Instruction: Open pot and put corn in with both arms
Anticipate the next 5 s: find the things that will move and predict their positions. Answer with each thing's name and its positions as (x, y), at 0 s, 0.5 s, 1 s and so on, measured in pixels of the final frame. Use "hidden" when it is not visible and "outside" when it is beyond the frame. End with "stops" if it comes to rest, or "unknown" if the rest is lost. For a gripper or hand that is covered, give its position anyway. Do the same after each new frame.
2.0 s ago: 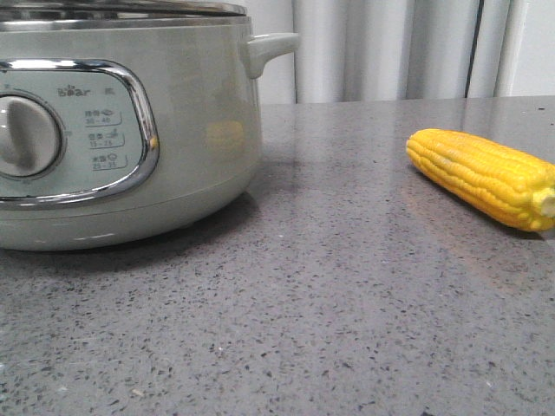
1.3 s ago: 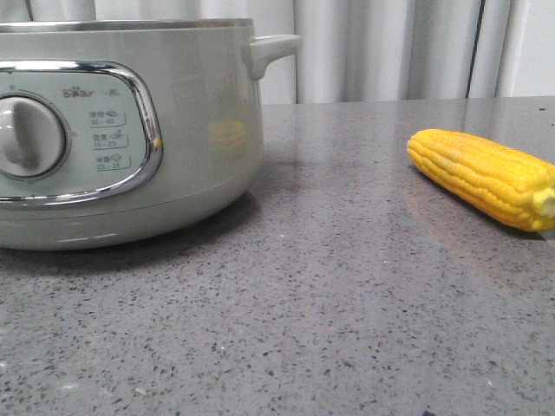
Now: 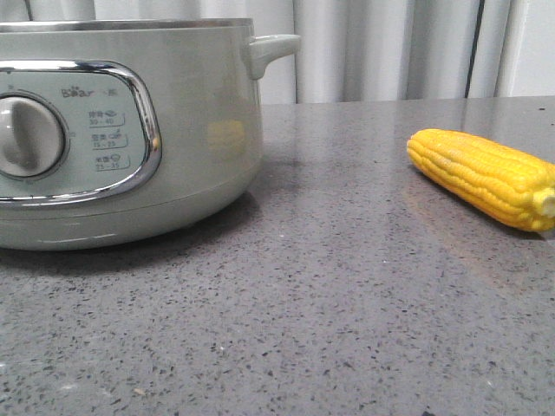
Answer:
yellow corn cob: (486, 179) (486, 179) (486, 179) (487, 179) (487, 180) hidden (128, 10) hidden hidden hidden hidden

